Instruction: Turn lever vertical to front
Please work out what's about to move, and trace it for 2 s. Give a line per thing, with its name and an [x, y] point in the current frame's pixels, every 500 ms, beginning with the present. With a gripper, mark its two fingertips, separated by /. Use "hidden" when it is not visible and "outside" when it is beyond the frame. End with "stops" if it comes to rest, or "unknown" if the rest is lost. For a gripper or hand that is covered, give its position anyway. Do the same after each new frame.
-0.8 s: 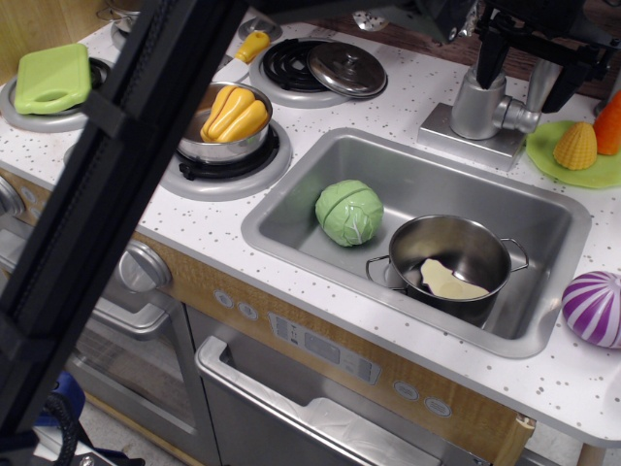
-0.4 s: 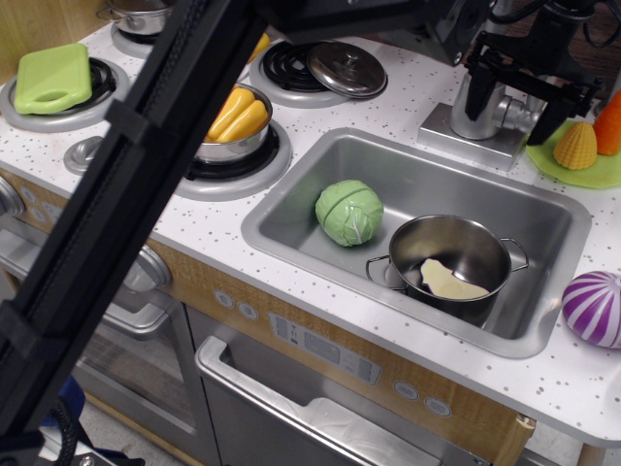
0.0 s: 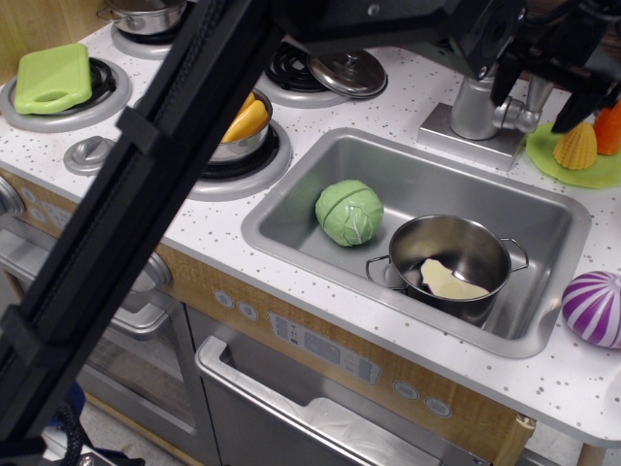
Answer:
silver faucet lever: [536, 98] [536, 98] [536, 98] [532, 105] [525, 120]
black robot gripper: [497, 104]/[557, 132] [505, 88]/[564, 112] [522, 81]/[563, 97] [514, 98]/[551, 110] [504, 130]/[539, 140]

